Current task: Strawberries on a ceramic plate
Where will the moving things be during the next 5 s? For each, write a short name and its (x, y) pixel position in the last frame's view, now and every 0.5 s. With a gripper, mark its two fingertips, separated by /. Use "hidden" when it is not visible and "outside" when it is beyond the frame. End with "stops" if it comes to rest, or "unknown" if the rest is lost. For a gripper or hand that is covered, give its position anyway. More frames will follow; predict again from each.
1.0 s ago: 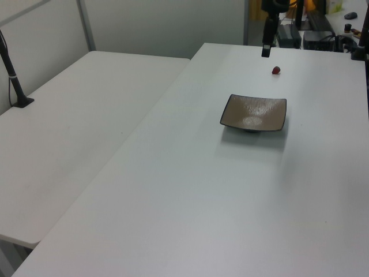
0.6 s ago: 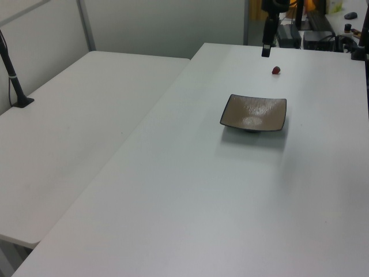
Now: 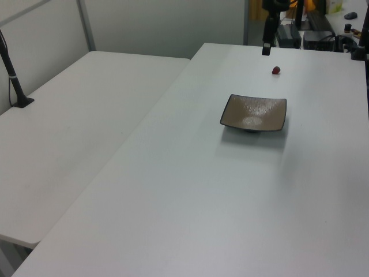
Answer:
gripper: (269, 46)/(266, 55) (270, 44)/(267, 53) (278, 36)/(272, 44) (284, 32)/(277, 40) (283, 32)/(277, 41) (281, 42)/(275, 51) (283, 52)/(279, 62) (281, 56)/(276, 67) (281, 62)/(277, 71) (281, 68)/(278, 74) (279, 70)/(277, 73)

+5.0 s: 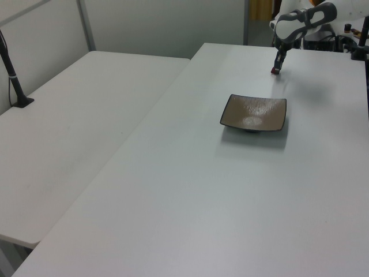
red strawberry: (275, 70) (270, 58) (266, 50) (262, 54) (259, 73) (259, 96) (255, 110) (253, 116) stops
gripper: (279, 69)/(277, 73) (273, 58)/(272, 62) (270, 46)/(270, 49) (266, 53)/(266, 56) (262, 73)/(262, 77) (264, 95)/(264, 99) (259, 110)/(259, 115) (257, 115)/(256, 120) (251, 93)/(251, 104) (275, 43)/(276, 53) (286, 39)/(282, 48)

